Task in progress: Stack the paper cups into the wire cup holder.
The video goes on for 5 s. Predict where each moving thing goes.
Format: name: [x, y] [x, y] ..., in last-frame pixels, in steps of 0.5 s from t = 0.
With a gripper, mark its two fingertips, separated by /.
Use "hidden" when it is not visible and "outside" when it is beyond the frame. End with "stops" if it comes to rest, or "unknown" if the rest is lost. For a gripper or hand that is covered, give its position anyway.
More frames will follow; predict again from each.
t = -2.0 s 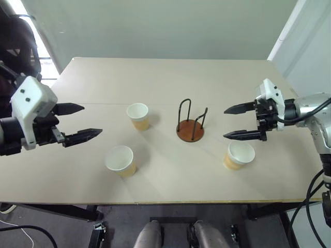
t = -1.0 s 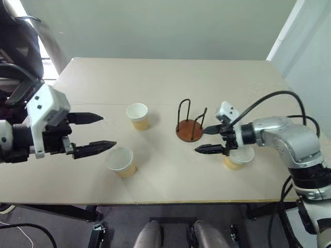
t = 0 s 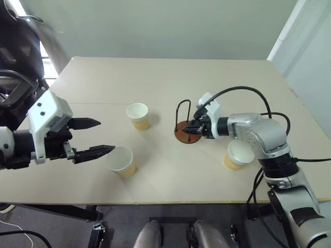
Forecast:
wire cup holder with wooden base: [188, 125] [183, 147] [179, 163] stops
left gripper: [101, 123]/[115, 147] [105, 125]/[117, 150] [109, 131]/[119, 157] [111, 134]/[120, 162] [113, 139]/[121, 166] [116, 144]/[123, 172] [123, 139]/[128, 167] [131, 135]/[134, 163] [133, 137]/[134, 166] [132, 138]/[134, 166] [117, 124]/[118, 157]
right gripper: [186, 125]/[182, 130] [185, 147]/[183, 152] [184, 164]/[185, 168] [182, 166]/[183, 171] [183, 164]/[185, 173] [184, 162]/[188, 175] [212, 144]/[221, 168] [241, 140]/[248, 165] [238, 153]/[244, 178] [237, 159]/[238, 166] [241, 158]/[238, 164]

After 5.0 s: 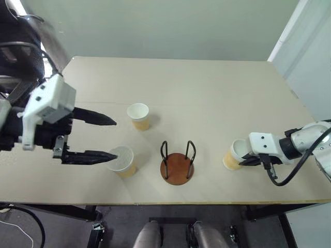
paper cup with tan sleeve: [238, 154] [238, 151] [237, 148] [231, 137] [209, 102] [183, 129] [180, 139] [175, 158] [177, 157] [179, 159] [179, 160]
left gripper: [117, 124]/[118, 157] [114, 119]/[115, 153] [109, 119]/[114, 150] [104, 122]/[112, 150] [104, 126]/[114, 152] [107, 127]/[117, 153] [107, 127]/[116, 154] [107, 128]/[117, 154] [114, 140]/[119, 166] [122, 154]/[122, 181] [131, 162]/[129, 188]
right gripper: [241, 158]/[238, 164] [241, 155]/[238, 161] [241, 151]/[238, 157] [238, 140]/[233, 147] [227, 103]/[218, 116] [196, 130]/[190, 142] [191, 141]/[187, 151] [183, 146]/[188, 158] [205, 132]/[214, 156] [234, 120]/[244, 150] [244, 123]/[253, 154]

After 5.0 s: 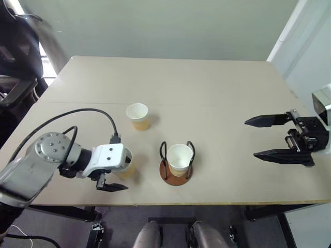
wire cup holder with wooden base: [177, 165] [177, 165] [180, 164] [183, 165] [185, 166] [188, 166] [187, 165] [189, 165] [191, 165] stops
paper cup with tan sleeve: [179, 160] [179, 160] [184, 159] [186, 160] [189, 161] [191, 161] [189, 160] [191, 159] [194, 160] stops
paper cup with tan sleeve: [122, 162] [125, 163] [141, 116] [170, 129] [190, 139] [193, 144] [190, 151] [192, 155] [195, 156] stops
paper cup with tan sleeve: [138, 117] [138, 117] hidden hidden [146, 115] [146, 116] [144, 116] [147, 116] [149, 116] [151, 108] [175, 83]
left gripper: [131, 162]/[129, 188] [128, 168]/[130, 174] [140, 120]/[145, 128] [167, 133]/[169, 141] [187, 143]/[187, 152] [186, 142]/[185, 151] [171, 115]/[166, 134] [151, 105]/[146, 126] [152, 116]/[151, 132] [151, 110]/[155, 118] [167, 83]/[175, 99]
right gripper: [244, 123]/[253, 154] [246, 125]/[253, 157] [250, 128]/[258, 162] [255, 129]/[258, 164] [258, 131]/[257, 167] [260, 130]/[257, 166] [261, 127]/[258, 162] [261, 124]/[258, 159] [259, 123]/[257, 158] [260, 124]/[258, 159] [263, 122]/[262, 158]

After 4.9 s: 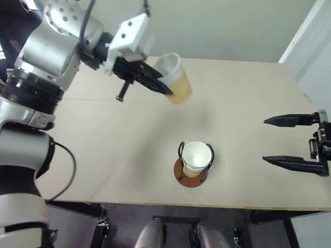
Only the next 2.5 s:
paper cup with tan sleeve: [195, 161] [195, 161] [194, 160] [194, 160] [187, 161] [188, 160]
paper cup with tan sleeve: [196, 157] [196, 157] [195, 156] [195, 156] [188, 156] [188, 156]
paper cup with tan sleeve: [173, 78] [183, 105] [193, 132] [195, 149] [188, 152] [189, 152]
left gripper: [164, 77]/[173, 94] [176, 105]/[180, 120] [187, 132]/[187, 146] [202, 141]/[183, 159] [164, 92]/[159, 114] [102, 110]/[113, 126]
right gripper: [263, 122]/[262, 158] [263, 122]/[261, 158] [263, 122]/[260, 159] [264, 122]/[260, 160] [267, 120]/[262, 151] [281, 102]/[273, 127]

